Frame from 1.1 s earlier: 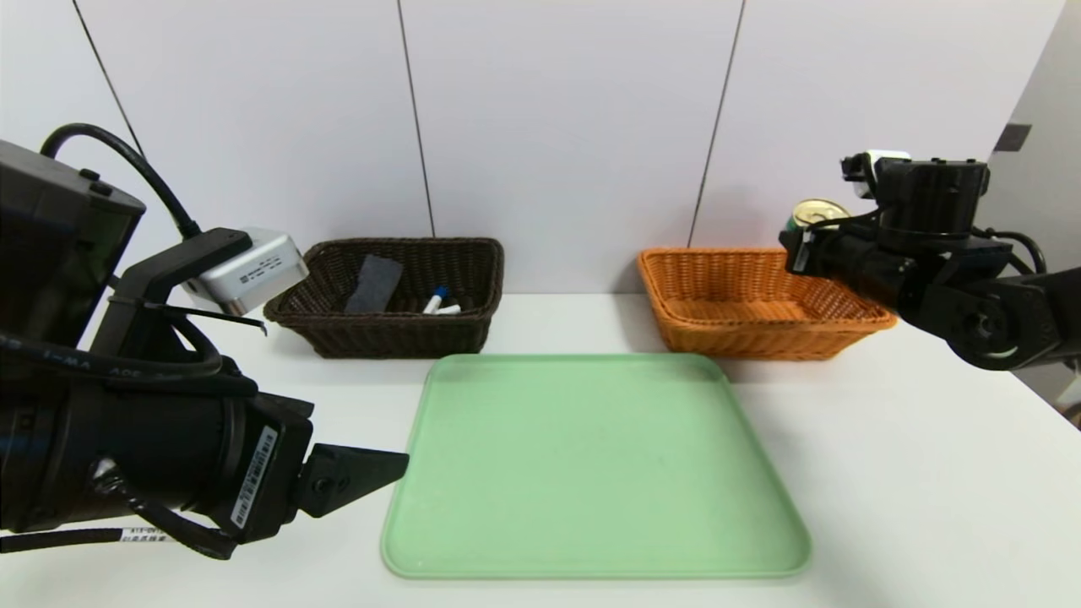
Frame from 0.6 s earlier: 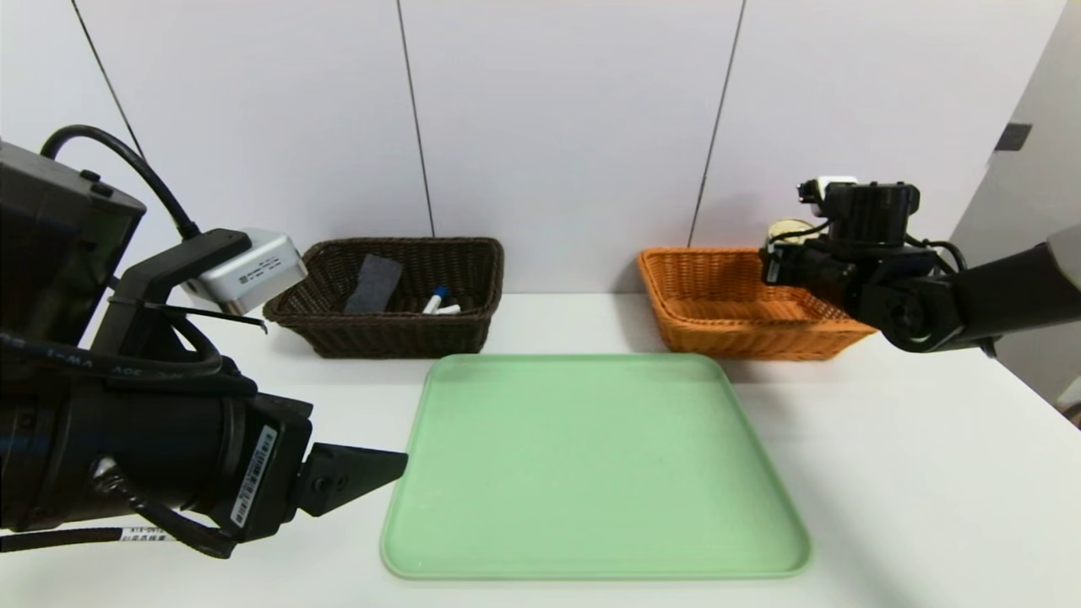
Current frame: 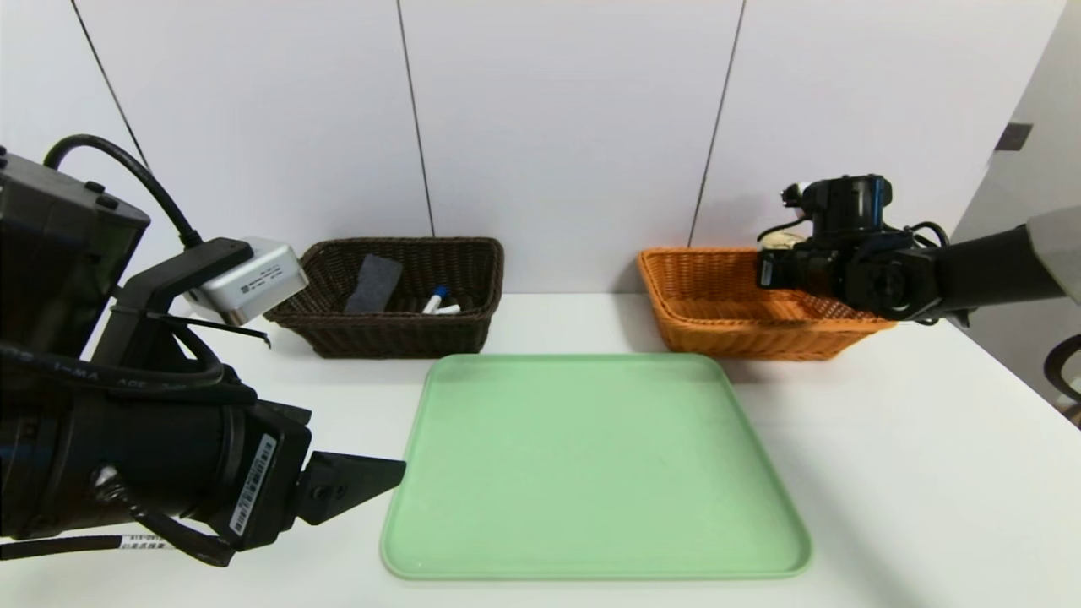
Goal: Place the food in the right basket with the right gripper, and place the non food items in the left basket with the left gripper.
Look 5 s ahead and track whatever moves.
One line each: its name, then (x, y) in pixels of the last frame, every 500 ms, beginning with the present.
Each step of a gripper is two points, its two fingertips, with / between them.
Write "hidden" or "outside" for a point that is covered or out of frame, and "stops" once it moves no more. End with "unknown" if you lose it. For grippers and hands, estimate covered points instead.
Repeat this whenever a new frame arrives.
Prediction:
green tin can: (782, 253) (778, 261) (775, 274) (773, 289) (771, 305) stops
robot's left gripper: (306, 418)/(398, 465) (305, 420)/(397, 467) (305, 419)/(398, 466) (282, 404)/(377, 445) (140, 379)/(266, 401) outside/(119, 458) outside outside outside outside outside
robot's right gripper: (766, 266)/(805, 266) (764, 273)/(802, 272) (757, 275)/(811, 273) (762, 265)/(830, 264) (821, 270)/(918, 267) (1038, 349)/outside outside outside outside outside outside

